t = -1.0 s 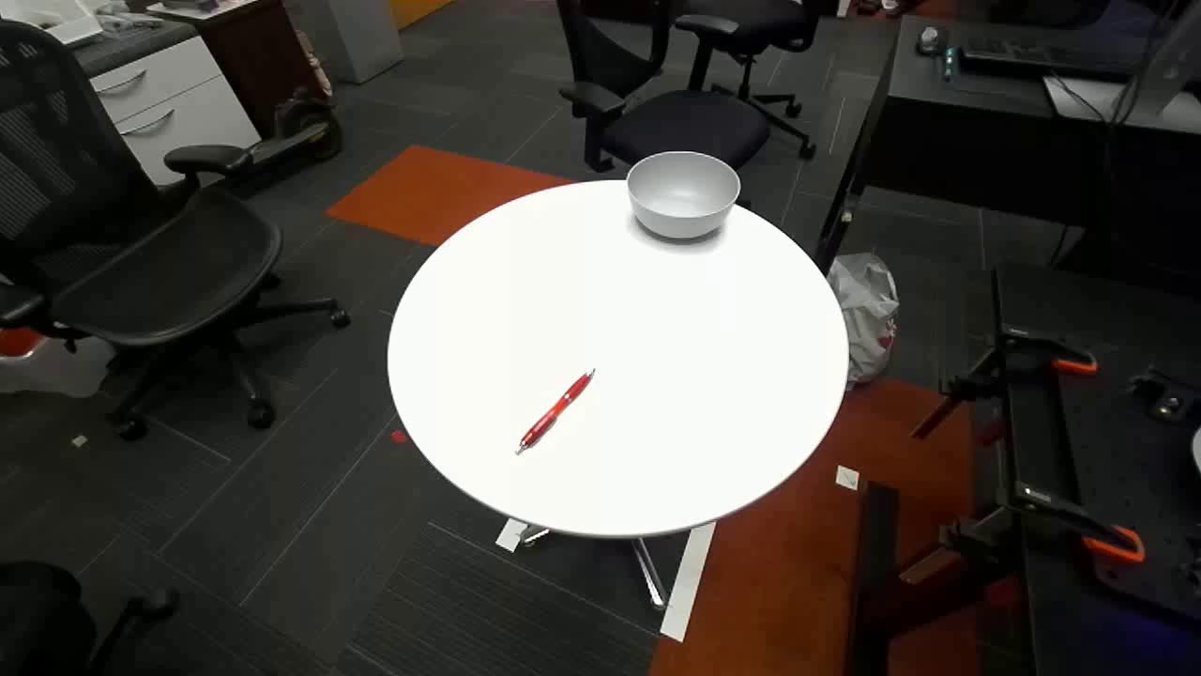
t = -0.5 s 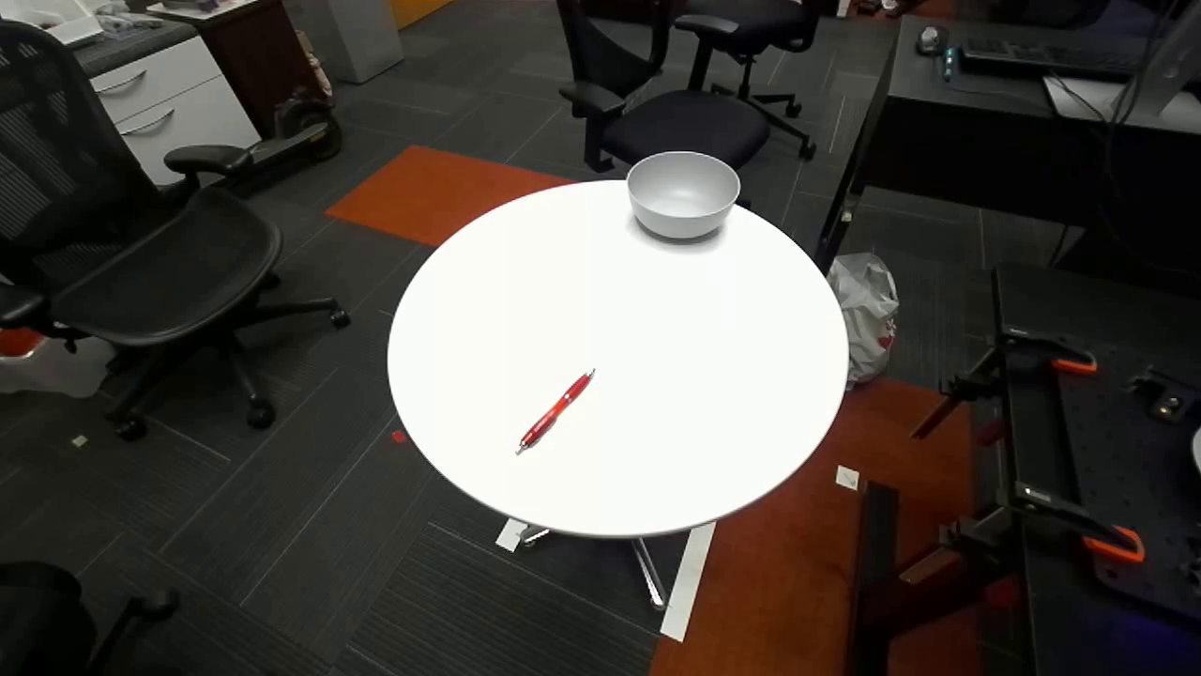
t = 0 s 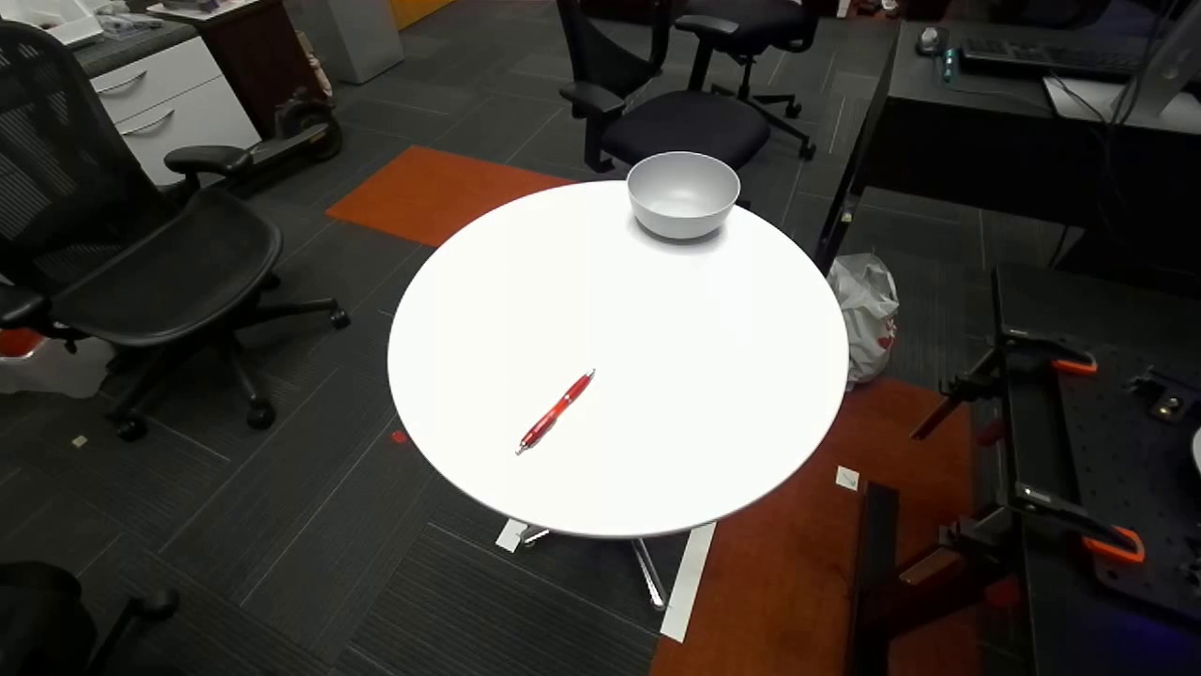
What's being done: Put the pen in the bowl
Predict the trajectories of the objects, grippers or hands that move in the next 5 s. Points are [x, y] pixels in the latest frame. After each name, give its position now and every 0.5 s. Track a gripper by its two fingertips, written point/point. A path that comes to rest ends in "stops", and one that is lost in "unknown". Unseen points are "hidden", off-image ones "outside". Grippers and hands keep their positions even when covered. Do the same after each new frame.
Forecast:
gripper: outside/[914, 12] [720, 142]/[775, 212] [627, 241]/[705, 299] [613, 251]/[692, 306] [576, 297]/[662, 338] [543, 327]/[618, 365] [538, 371]/[608, 406] [533, 384]/[598, 420] [527, 375]/[586, 412] [528, 389]/[586, 426] [538, 407]/[566, 426]

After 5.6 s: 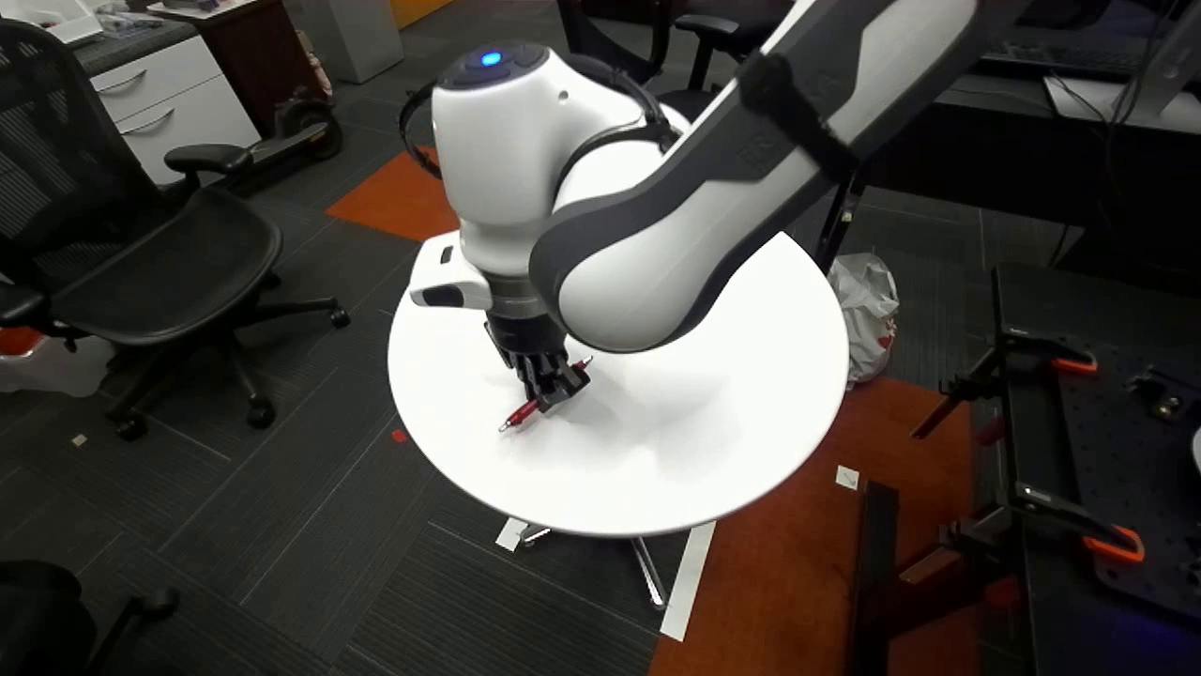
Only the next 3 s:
red pen: [546, 394] [597, 292] [649, 190] [682, 129] [680, 157] [685, 204] [685, 207]
gripper: [536, 399]/[546, 407] [549, 233]/[556, 243] [640, 122]/[643, 132] [676, 124]/[675, 133] [669, 142]/[666, 150] [666, 146]/[658, 165] [670, 129]/[651, 171]

